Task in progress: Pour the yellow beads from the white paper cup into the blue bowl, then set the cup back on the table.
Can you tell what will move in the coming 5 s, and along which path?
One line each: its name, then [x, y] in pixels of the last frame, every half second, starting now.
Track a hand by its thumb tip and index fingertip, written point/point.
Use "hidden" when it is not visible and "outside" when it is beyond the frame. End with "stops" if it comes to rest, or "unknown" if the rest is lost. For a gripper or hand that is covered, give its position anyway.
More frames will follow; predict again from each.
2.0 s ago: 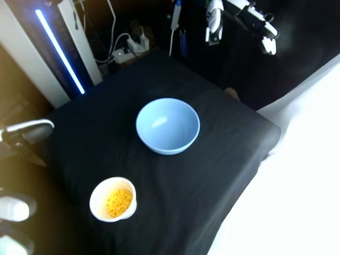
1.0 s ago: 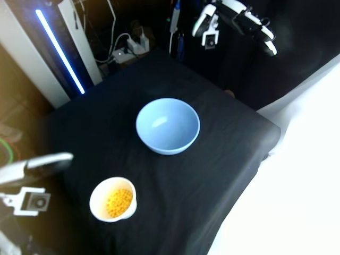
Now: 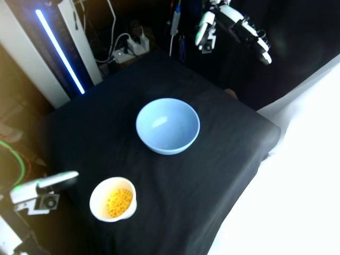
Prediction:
white paper cup: [114, 200] [114, 200] [114, 200] [114, 200] [114, 201] [115, 201] [114, 197] [116, 191] [116, 187] [115, 184] [118, 177]
yellow beads: [120, 203] [120, 203] [120, 203] [120, 203] [120, 204] [120, 203] [120, 200] [121, 195] [119, 193] [117, 190] [116, 188]
left robot hand: [77, 175]/[72, 254] [88, 176]/[90, 254] [99, 177]/[109, 254] [110, 177]/[127, 254] [115, 180]/[134, 238] [119, 182]/[139, 223] [119, 182]/[139, 217] [120, 179]/[141, 213] [117, 177]/[141, 211] [115, 175]/[142, 210] [116, 170]/[145, 203]
right robot hand: [197, 45]/[268, 63] [195, 47]/[266, 66] [194, 48]/[264, 68] [192, 49]/[261, 70] [191, 51]/[260, 72] [191, 52]/[259, 73] [190, 51]/[259, 74] [192, 52]/[258, 75] [191, 53]/[257, 76] stops

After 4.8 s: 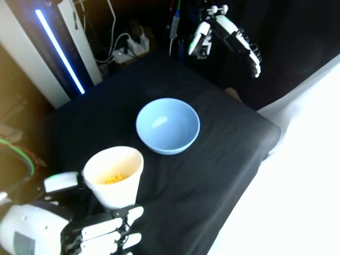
white paper cup: [115, 182] [124, 169] [132, 156] [143, 144] [153, 136] [157, 135] [157, 138] [158, 139] [159, 138] stops
left robot hand: [113, 174]/[142, 209] [120, 163]/[150, 195] [126, 151]/[158, 181] [135, 141]/[169, 169] [145, 135]/[177, 159] [149, 134]/[180, 156] [150, 137]/[181, 160] [151, 138]/[181, 162] [152, 137]/[182, 159] [151, 136]/[182, 155] [150, 135]/[183, 151]
right robot hand: [190, 55]/[256, 77] [190, 55]/[254, 78] [191, 56]/[253, 78] [190, 55]/[253, 79] [189, 57]/[251, 80] [188, 56]/[249, 82] [187, 56]/[248, 83] [186, 57]/[248, 83] stops

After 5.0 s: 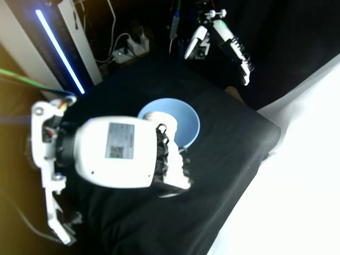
white paper cup: [158, 135] [158, 135] [158, 134] [158, 134] [157, 135] [158, 134] [140, 154] [127, 173] [127, 189] [127, 204] [129, 213]
left robot hand: [150, 134]/[183, 151] [150, 133]/[185, 147] [149, 133]/[187, 143] [148, 132]/[187, 138] [147, 132]/[187, 135] [145, 133]/[186, 151] [127, 148]/[163, 180] [115, 163]/[146, 205] [117, 176]/[141, 217] [119, 189]/[137, 230] [121, 196]/[135, 238]
right robot hand: [186, 58]/[245, 85] [185, 58]/[246, 85] [185, 58]/[246, 85] [185, 59]/[246, 85] [185, 59]/[246, 85] [184, 60]/[245, 87] [184, 61]/[246, 87] [183, 62]/[246, 87] [182, 63]/[244, 89] [180, 63]/[242, 90] [179, 64]/[240, 91]

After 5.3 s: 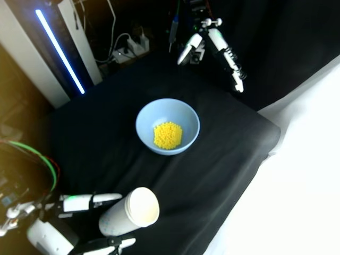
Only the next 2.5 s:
white paper cup: [130, 214] [130, 213] [134, 206] [139, 200] [144, 202] [148, 209]
left robot hand: [122, 197]/[135, 240] [121, 196]/[135, 239] [125, 191]/[141, 231] [119, 176]/[140, 235] [97, 152]/[111, 238] [71, 130]/[65, 233]
right robot hand: [178, 64]/[240, 92] [178, 64]/[240, 92] [178, 65]/[240, 92] [179, 65]/[239, 93] [181, 57]/[244, 84] [184, 42]/[252, 71]

